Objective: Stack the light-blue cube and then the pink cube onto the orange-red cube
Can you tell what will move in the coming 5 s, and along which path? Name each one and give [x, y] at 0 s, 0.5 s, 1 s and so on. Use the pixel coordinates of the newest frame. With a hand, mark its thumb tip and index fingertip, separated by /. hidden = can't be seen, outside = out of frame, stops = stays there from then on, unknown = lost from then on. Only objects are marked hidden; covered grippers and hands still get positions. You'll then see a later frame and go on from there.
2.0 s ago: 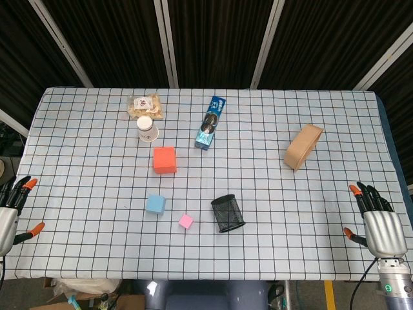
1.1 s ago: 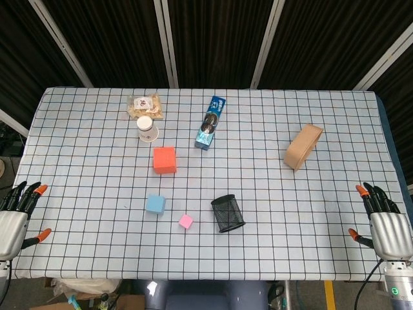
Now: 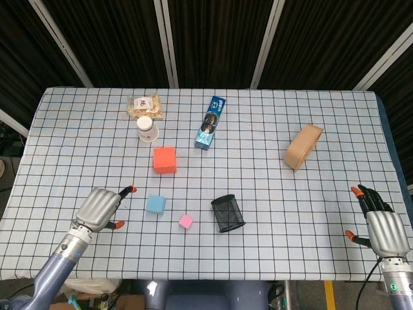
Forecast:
light-blue cube: [156, 205] [156, 205] [156, 205] [156, 205] [156, 205] [156, 205] [156, 203] [157, 192] [155, 172] [155, 159] [157, 155]
left robot hand: [124, 223]/[136, 190] [151, 218]/[159, 189] [152, 216]/[159, 188] [152, 212]/[157, 188] [155, 212]/[161, 191] [154, 212]/[159, 194] [153, 211]/[158, 193] [154, 200]/[157, 181] [155, 181]/[154, 162] [156, 168]/[153, 149] [158, 164]/[157, 144]

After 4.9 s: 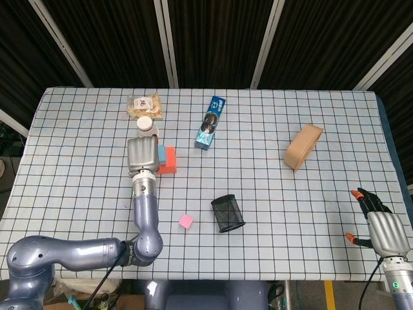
left robot hand: [158, 164]/[157, 145] [157, 163]/[157, 143] [159, 163]/[157, 144] [162, 162]/[160, 143] [161, 163]/[159, 143] [162, 163]/[161, 143] [163, 163]/[162, 143] [165, 164]/[164, 135] [167, 168]/[169, 135] [163, 202]/[169, 174] [171, 222]/[179, 199]

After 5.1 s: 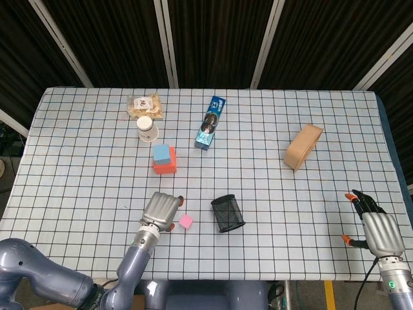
pink cube: [186, 222] [186, 222] [186, 222] [186, 220] [186, 220] [186, 220] [186, 220] [185, 218] [178, 199] [166, 164] [159, 152]
left robot hand: [174, 225]/[182, 203] [181, 228]/[190, 208] [187, 231]/[196, 211] [185, 228]/[194, 208] [184, 226]/[193, 209] [182, 226]/[190, 211] [182, 226]/[189, 212] [181, 224]/[189, 210] [174, 205]/[180, 192] [163, 172]/[164, 156] [157, 160]/[157, 144]

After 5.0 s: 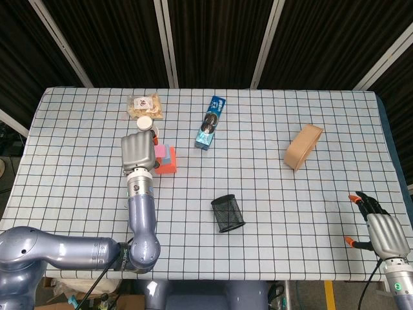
pink cube: [159, 152] [151, 144] [159, 150] stops
left robot hand: [157, 160]/[157, 144] [150, 152]/[147, 137] [156, 158]/[157, 142] [157, 157]/[156, 141] stops

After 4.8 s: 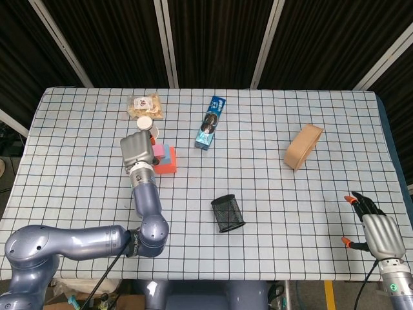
left robot hand: [156, 160]/[154, 144] [154, 158]/[152, 142] [153, 158]/[152, 142] [156, 159]/[152, 139] [157, 155]/[151, 136] [144, 162]/[140, 142] [138, 171]/[135, 151] [146, 177]/[144, 156] [149, 179]/[147, 156] [152, 180]/[150, 157] [154, 180]/[152, 158]

